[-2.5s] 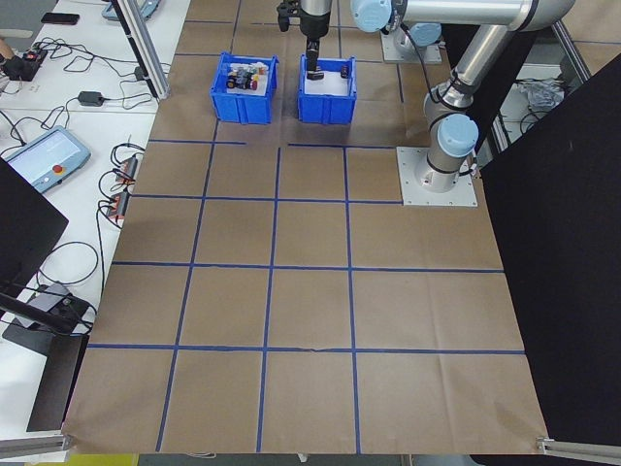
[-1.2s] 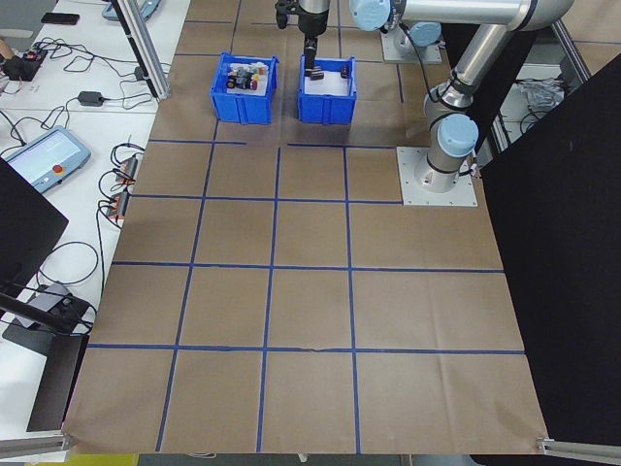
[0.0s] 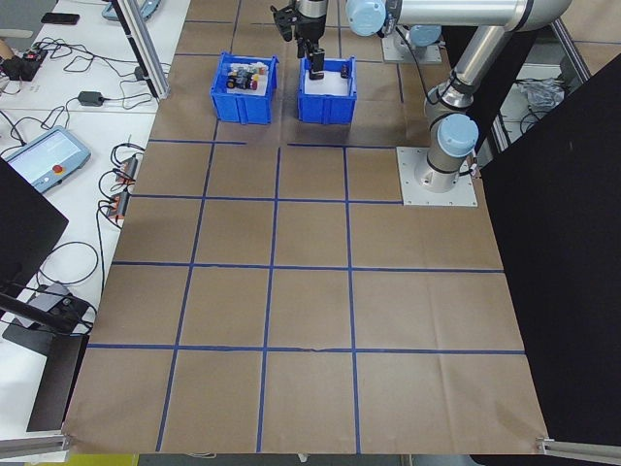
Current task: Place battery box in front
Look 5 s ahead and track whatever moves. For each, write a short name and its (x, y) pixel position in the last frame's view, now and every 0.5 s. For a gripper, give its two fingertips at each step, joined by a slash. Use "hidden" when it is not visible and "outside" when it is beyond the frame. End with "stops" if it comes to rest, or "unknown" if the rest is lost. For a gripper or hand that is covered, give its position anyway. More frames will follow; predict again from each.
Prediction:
blue bin with black batteries: (327, 89) (327, 89) (327, 89) (327, 89) (327, 89) (327, 89) (327, 89) (326, 88) (322, 85) (313, 89) (303, 95)
blue bin with colourful buttons: (244, 88) (244, 88) (244, 88) (244, 88) (244, 88) (244, 88) (244, 88) (243, 88) (241, 87) (236, 65) (230, 37)
right gripper: (318, 71)/(304, 60) (348, 68)/(326, 62) (375, 65)/(347, 64) (384, 68)/(359, 69) (376, 73)/(352, 73) (368, 78)/(346, 78) (361, 81)/(347, 80) (355, 81)/(347, 79) (350, 76)/(345, 74) (342, 79)/(337, 77) (333, 85)/(328, 83)
left gripper: outside outside (239, 4)/(260, 14) (249, 32)/(274, 38) (250, 51)/(275, 56) (252, 70)/(275, 73) (254, 75)/(274, 77) (257, 77)/(272, 79) (260, 75)/(269, 76) outside outside

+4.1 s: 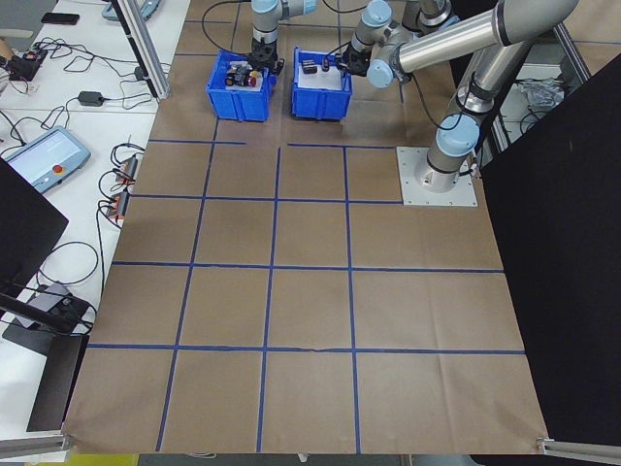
blue bin with black batteries: (321, 84) (311, 90) (301, 96) (286, 97) (260, 86) (234, 75) (232, 75) (235, 78) (238, 79) stops
blue bin with colourful buttons: (241, 86) (235, 58) (229, 30) (231, 9) (257, 5) (284, 1) (293, 1) (299, 2) (304, 6) (310, 10) (316, 22)
right gripper: (349, 75)/(344, 73) (340, 81)/(335, 79) (331, 87)/(326, 85) (316, 88)/(312, 86) (287, 77)/(282, 75) (257, 66)/(253, 64) (250, 63)/(245, 60) (248, 62)/(243, 60) (256, 59)/(245, 54) (270, 55)/(251, 46) (282, 71)/(272, 60)
left gripper: (261, 75)/(269, 76) outside outside outside outside outside outside outside outside outside (338, 14)/(343, 15)

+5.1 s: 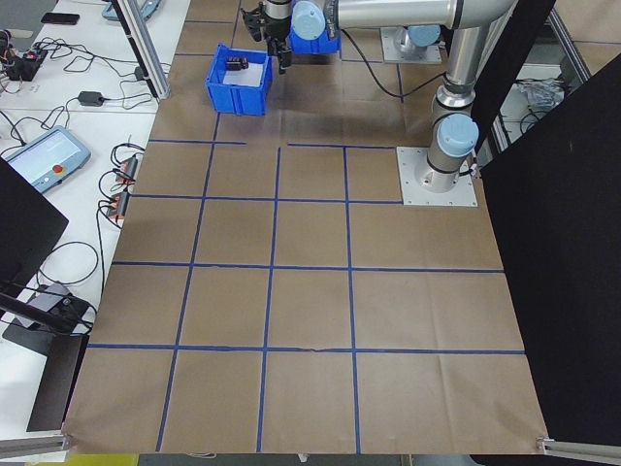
blue bin with colourful buttons: (316, 23) (318, 40) (319, 56) (319, 64) (319, 71) (320, 73) stops
right gripper: (283, 74)/(275, 62) (296, 73)/(292, 63) (308, 72)/(309, 64) (310, 75)/(311, 67) (313, 77)/(314, 69) (317, 77)/(317, 69) (320, 77)/(320, 70) stops
left gripper: (338, 14)/(343, 15) (340, 30)/(346, 31) (343, 45)/(348, 46) (343, 53)/(349, 54) (343, 58)/(349, 59) (337, 47)/(349, 48) (332, 35)/(348, 37) (327, 25)/(347, 27) outside outside outside

